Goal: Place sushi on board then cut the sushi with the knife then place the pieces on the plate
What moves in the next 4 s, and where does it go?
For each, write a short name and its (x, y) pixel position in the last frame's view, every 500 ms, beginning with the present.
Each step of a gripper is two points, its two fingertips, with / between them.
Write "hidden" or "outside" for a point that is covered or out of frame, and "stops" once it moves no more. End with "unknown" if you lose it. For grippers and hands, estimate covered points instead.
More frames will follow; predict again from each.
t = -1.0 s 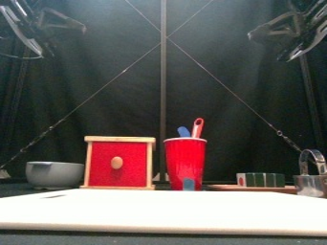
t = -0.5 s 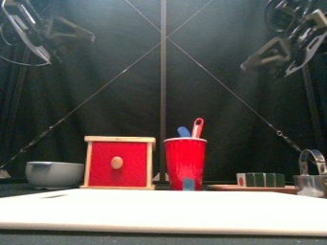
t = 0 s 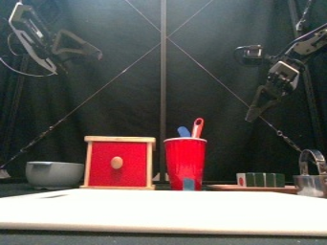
green toy sushi roll: (261, 180) (261, 180) (261, 180) (261, 180) (261, 180) (253, 151) (263, 132) (248, 129) (233, 127)
left gripper: (101, 55)/(99, 58) (102, 58)/(100, 60) (103, 59)/(101, 62) (103, 60)/(101, 62) (102, 62)/(100, 64) (102, 62)/(100, 64) (102, 62)/(100, 64) (101, 64)/(99, 66) (100, 66)/(97, 68)
right gripper: (249, 121)/(247, 120) (259, 144)/(252, 143) (266, 166)/(255, 164) (268, 185)/(256, 183) (265, 185)/(259, 183) (251, 150)/(252, 151) (257, 130)/(262, 132) (236, 127)/(252, 127) (216, 124)/(242, 122)

